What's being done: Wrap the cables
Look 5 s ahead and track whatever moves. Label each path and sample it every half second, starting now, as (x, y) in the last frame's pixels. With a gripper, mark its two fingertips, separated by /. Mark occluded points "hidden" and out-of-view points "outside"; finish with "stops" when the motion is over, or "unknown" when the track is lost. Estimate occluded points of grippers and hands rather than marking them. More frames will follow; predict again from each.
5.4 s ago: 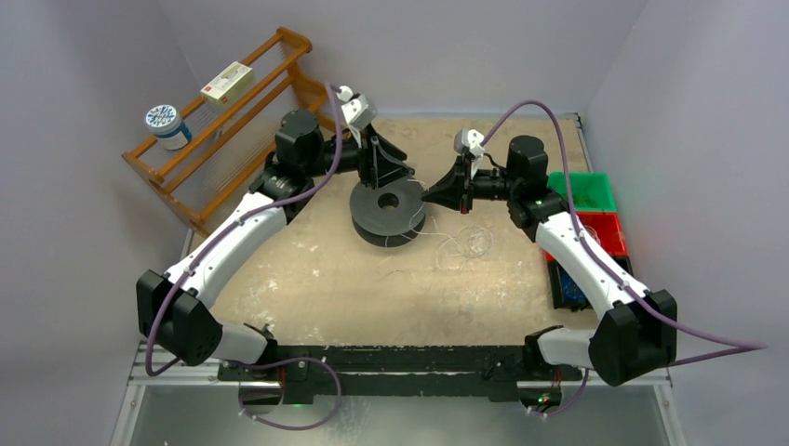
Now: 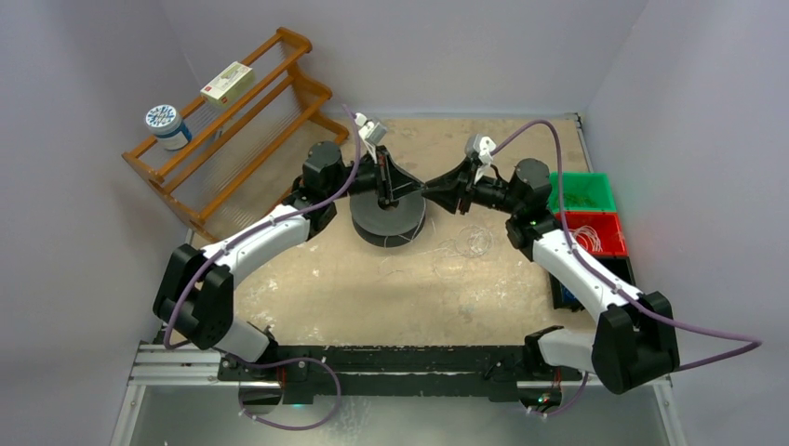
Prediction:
dark grey spool: (388, 209) (388, 208) (388, 207) (388, 206) (388, 205) (388, 205) (388, 201) (388, 197) (382, 190) (368, 173) (370, 201)
thin white cable: (451, 240) (452, 240) (452, 239) (453, 238) (454, 238) (455, 235) (456, 234) (456, 234) (462, 218) (489, 163) (508, 210)
robot's left gripper: (426, 185)/(426, 185) (427, 184)/(427, 185) (424, 182)/(429, 188) (364, 131)/(388, 144) (362, 204)/(371, 239) (361, 213)/(365, 246) (372, 214)/(374, 240) (375, 203)/(376, 204) (366, 193)/(367, 194) (347, 167)/(348, 169) (349, 197)/(350, 199)
robot's right gripper: (422, 190)/(425, 183) (420, 194)/(423, 187) (422, 191)/(422, 191) (433, 183)/(433, 183) (449, 175)/(449, 175) (461, 169)/(461, 169) (465, 167)/(465, 167) (465, 168)/(465, 168) (469, 161)/(469, 161) (640, 13)/(640, 13) (517, 86)/(517, 86)

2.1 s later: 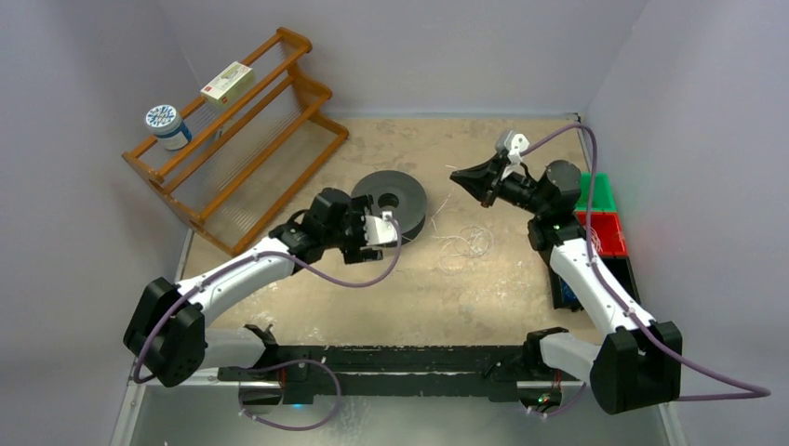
dark grey spool: (388, 205) (388, 205) (388, 200) (387, 197) (379, 186) (368, 177) (369, 205) (368, 226) stops
thin white cable: (454, 238) (456, 235) (456, 234) (456, 234) (467, 207) (492, 171) (501, 213) (466, 236) (469, 247) stops
robot's left gripper: (364, 211)/(370, 246) (363, 212)/(367, 244) (372, 215)/(374, 239) (375, 199)/(376, 200) (364, 190)/(364, 191) (347, 165)/(348, 166) (350, 203)/(350, 204) (350, 219)/(351, 220) (352, 221)/(352, 222) stops
robot's right gripper: (452, 173)/(452, 173) (461, 169)/(461, 169) (465, 167)/(465, 167) (465, 168)/(465, 168) (476, 149)/(476, 149) (663, 13)/(663, 13) (496, 107)/(496, 107) (419, 209)/(419, 209) (417, 243)/(417, 243) (412, 257)/(412, 257) (412, 260)/(412, 260)

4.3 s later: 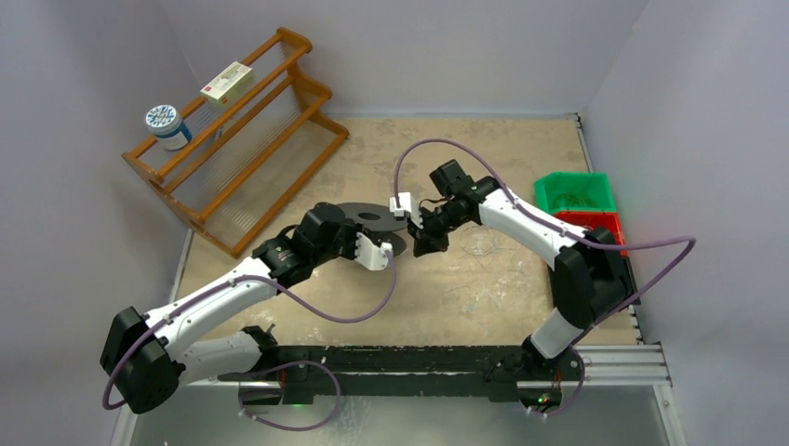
dark grey spool: (369, 229) (371, 229) (375, 234) (367, 238) (369, 234) (378, 228) (389, 223) (403, 222) (417, 223) (427, 223) (427, 223)
thin white cable: (469, 250) (469, 250) (466, 245) (464, 243) (464, 243) (463, 243) (459, 245) (456, 247) stops
robot's left gripper: (354, 221)/(353, 222) (357, 221)/(357, 222) (365, 218)/(364, 220) (362, 217)/(361, 218) (368, 210)/(365, 216) (374, 193)/(372, 202) (379, 175)/(380, 190) (413, 195)/(413, 210) (425, 209)/(425, 219) (428, 218)/(428, 220) (431, 216)/(431, 217)
robot's right gripper: (414, 255)/(414, 255) (411, 259)/(411, 259) (422, 241)/(422, 241) (433, 228)/(433, 228) (432, 228)/(432, 228) (432, 227)/(432, 227) (432, 225)/(432, 225) (429, 222)/(429, 222) stops

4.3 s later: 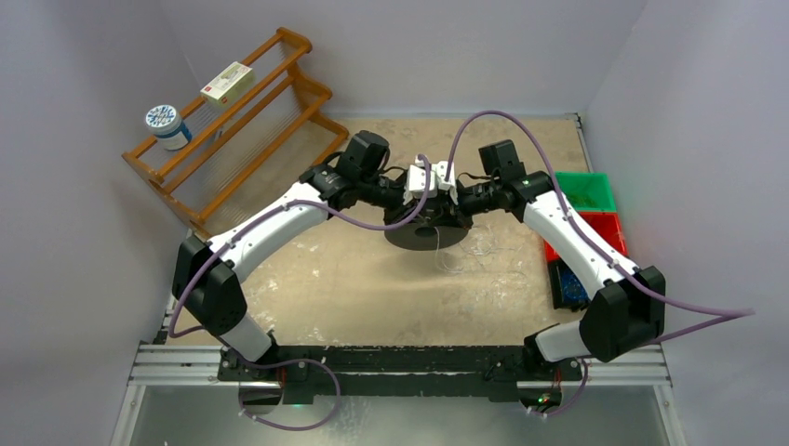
robot's left gripper: (428, 216)/(428, 221) (429, 218)/(428, 219) (425, 205)/(425, 206) (427, 207)/(427, 208) (426, 204)/(426, 205) (425, 210)/(425, 210) (428, 212)/(428, 213) (431, 214)/(431, 215) (434, 218)/(434, 219) (434, 219)/(434, 220) (436, 226)/(436, 227)
robot's right gripper: (428, 223)/(428, 223) (428, 224)/(428, 223) (437, 221)/(436, 208) (434, 228)/(432, 223) (441, 224)/(439, 214) (442, 224)/(439, 212) (443, 229)/(439, 217) (442, 228)/(440, 220) stops

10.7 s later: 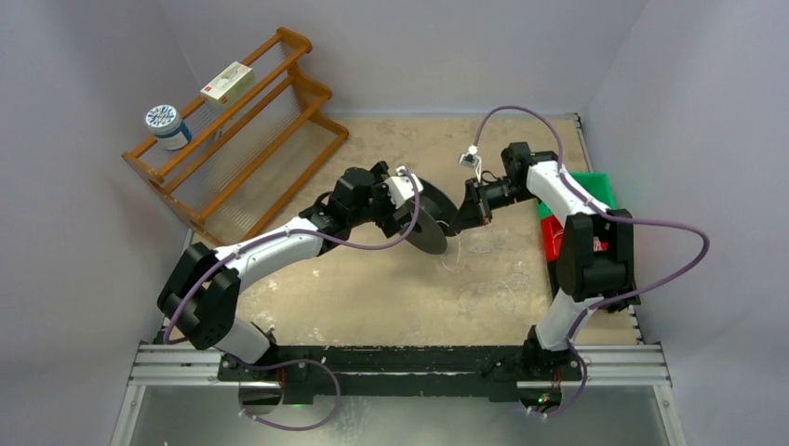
thin white cable: (455, 246) (455, 244) (455, 243) (455, 241) (454, 239) (454, 237) (454, 235) (454, 233) stops
robot's left gripper: (390, 184)/(409, 217) (390, 180)/(406, 214) (389, 171)/(403, 207) (394, 169)/(409, 205) (401, 177)/(414, 213) (422, 178)/(428, 215) (432, 202)/(435, 225) (438, 217)/(438, 227) (429, 200)/(430, 211) (416, 179)/(420, 195) (432, 203)/(433, 214)
robot's right gripper: (448, 228)/(448, 228) (458, 222)/(458, 222) (454, 224)/(454, 224) (442, 235)/(442, 235) (441, 233)/(441, 233) (446, 219)/(446, 219) (445, 205)/(445, 205) (443, 194)/(443, 194) (440, 199)/(440, 199) (438, 215)/(438, 215) (442, 204)/(442, 204)

